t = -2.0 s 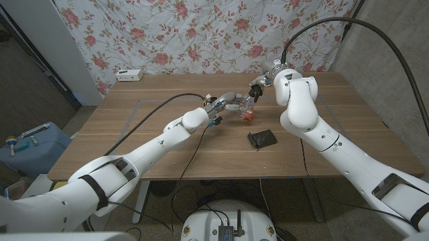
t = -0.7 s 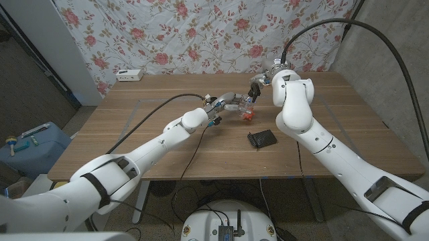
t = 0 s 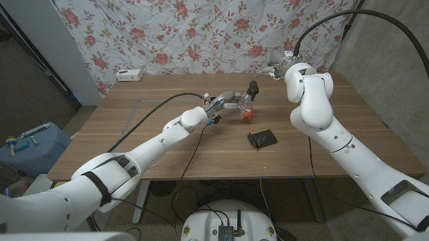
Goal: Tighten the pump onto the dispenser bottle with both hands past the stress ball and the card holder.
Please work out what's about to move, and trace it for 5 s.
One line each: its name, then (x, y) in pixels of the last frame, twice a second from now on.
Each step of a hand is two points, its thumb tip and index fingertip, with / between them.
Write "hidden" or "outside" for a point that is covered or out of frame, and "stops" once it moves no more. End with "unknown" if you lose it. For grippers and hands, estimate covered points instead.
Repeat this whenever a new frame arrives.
right hand: (256, 76)/(267, 66) (262, 79)/(269, 66) (264, 81)/(267, 69) (265, 83)/(262, 71) (265, 85)/(257, 73) (264, 87)/(253, 74) (263, 89)/(252, 77) (263, 91)/(253, 80) (263, 94)/(253, 82) (259, 93)/(252, 83) (256, 93)/(252, 83)

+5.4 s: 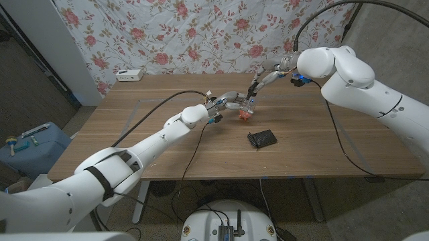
right hand: (254, 92)/(252, 84) (250, 92)/(254, 83) (245, 93)/(255, 82) (243, 92)/(256, 82) (242, 90)/(257, 82) (243, 88)/(257, 81) (245, 85)/(258, 81) (247, 83)/(258, 82) (248, 82)/(259, 83) (251, 81)/(259, 84) (253, 80)/(259, 84)

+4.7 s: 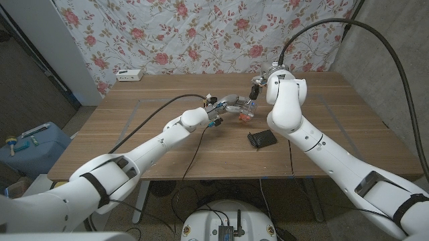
right hand: (252, 80)/(259, 84) (252, 79)/(259, 83) (247, 78)/(257, 80) (246, 78)/(257, 79) (249, 79)/(260, 76) (253, 80)/(262, 73) (257, 83)/(264, 71) (261, 86)/(263, 72) (262, 90)/(260, 74) (261, 92)/(257, 76) (260, 93)/(256, 78)

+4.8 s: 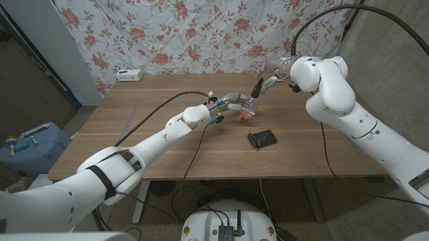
right hand: (261, 93)/(256, 77) (259, 94)/(255, 80) (257, 93)/(255, 80) (255, 93)/(255, 81) (253, 92)/(256, 81) (251, 91)/(257, 80) (249, 90)/(258, 80) (249, 88)/(259, 80) (249, 86)/(260, 80) (250, 84)/(261, 80) (250, 83)/(261, 80)

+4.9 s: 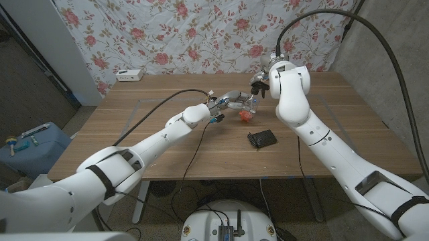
right hand: (250, 83)/(261, 80) (250, 81)/(260, 81) (251, 80)/(260, 82) (252, 79)/(260, 83) (252, 78)/(259, 83) (249, 78)/(259, 81) (247, 75)/(259, 75) (251, 77)/(261, 71) (255, 80)/(263, 68) (262, 83)/(262, 70) (266, 85)/(260, 72)

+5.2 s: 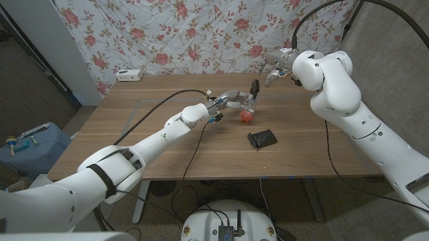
right hand: (266, 86)/(259, 73) (264, 89)/(256, 77) (262, 92)/(254, 80) (261, 93)/(253, 81) (261, 94)/(253, 82) (259, 94)/(253, 83) (257, 93)/(253, 83) (253, 92)/(253, 82) stops

